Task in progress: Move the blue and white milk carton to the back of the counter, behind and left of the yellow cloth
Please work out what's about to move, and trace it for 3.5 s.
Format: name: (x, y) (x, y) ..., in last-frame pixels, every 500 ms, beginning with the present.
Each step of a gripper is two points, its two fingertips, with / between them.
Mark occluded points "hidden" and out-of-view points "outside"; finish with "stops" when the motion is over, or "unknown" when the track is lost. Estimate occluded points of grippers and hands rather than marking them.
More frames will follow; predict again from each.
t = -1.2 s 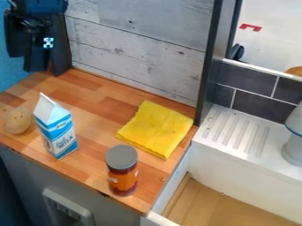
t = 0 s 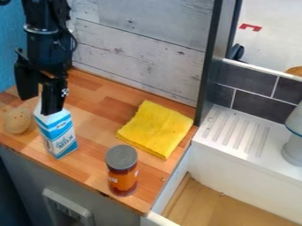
blue and white milk carton: (56, 128) (57, 119) (59, 109) (74, 90) (91, 79) (94, 85) (95, 87) (96, 87)
black robot gripper: (28, 99)/(50, 114) (33, 93)/(55, 106) (39, 88)/(60, 99) (56, 72)/(77, 80) (75, 64)/(97, 68) (80, 74)/(103, 79) (68, 73)/(94, 81) (40, 61)/(66, 74)

